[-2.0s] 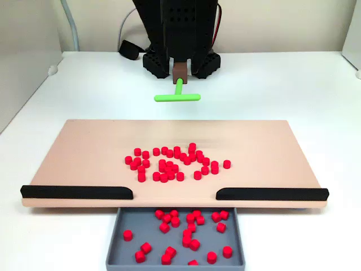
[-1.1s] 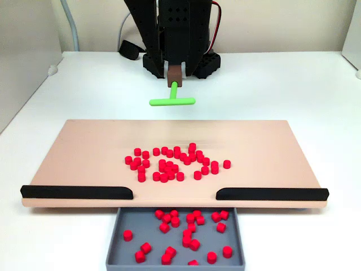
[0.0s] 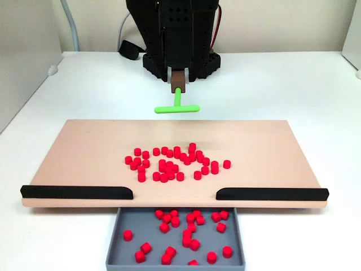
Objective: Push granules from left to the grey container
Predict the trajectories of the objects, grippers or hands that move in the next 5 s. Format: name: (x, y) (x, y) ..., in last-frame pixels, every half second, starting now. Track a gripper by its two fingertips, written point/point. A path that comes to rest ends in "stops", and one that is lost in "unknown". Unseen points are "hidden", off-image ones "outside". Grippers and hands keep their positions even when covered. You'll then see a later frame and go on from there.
green T-shaped pusher with brown handle: (178, 94) (180, 94) (185, 94) (223, 90) (235, 82) (253, 102) (271, 121) (279, 137) (274, 149) (271, 158) (261, 159)
gripper: (172, 83)/(179, 83) (173, 84)/(181, 83) (179, 83)/(186, 83) (221, 79)/(228, 79) (248, 70)/(253, 72) (277, 87)/(280, 90) (305, 113)/(309, 116) (302, 130)/(305, 134) (301, 142)/(304, 146) (298, 152)/(301, 157) (286, 155)/(288, 159)

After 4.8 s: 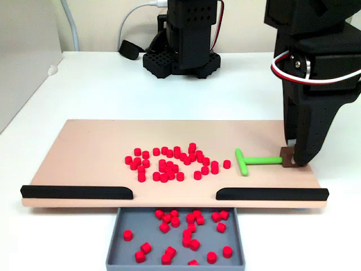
green T-shaped pusher with brown handle: (267, 160) (253, 158) (243, 161) (235, 164) (229, 168) (222, 171) (212, 173) (210, 129) (205, 93) (189, 84) (190, 82)
red granule: (227, 164) (222, 164) (212, 165) (203, 166) (196, 170) (186, 175) (178, 182) stops
red granule: (215, 170) (215, 170) (210, 171) (205, 172) (200, 175) (192, 181) (185, 189) stops
red granule: (214, 165) (214, 165) (205, 165) (196, 166) (189, 167) (185, 168) stops
red granule: (205, 171) (205, 171) (202, 171) (198, 171) (190, 171) (180, 173) stops
red granule: (197, 176) (197, 176) (197, 176) (197, 176) (192, 177) (184, 180) (177, 188) stops
red granule: (206, 161) (206, 161) (204, 162) (201, 162) (193, 164) (190, 164) stops
gripper: (293, 153)/(296, 158) (279, 152)/(281, 157) (269, 153)/(272, 158) (260, 155)/(263, 160) (252, 156)/(256, 161) (241, 158)/(246, 163) (226, 156)/(233, 159) (223, 122)/(230, 124) (194, 81)/(201, 81) (180, 75)/(188, 75) (184, 73)/(191, 73)

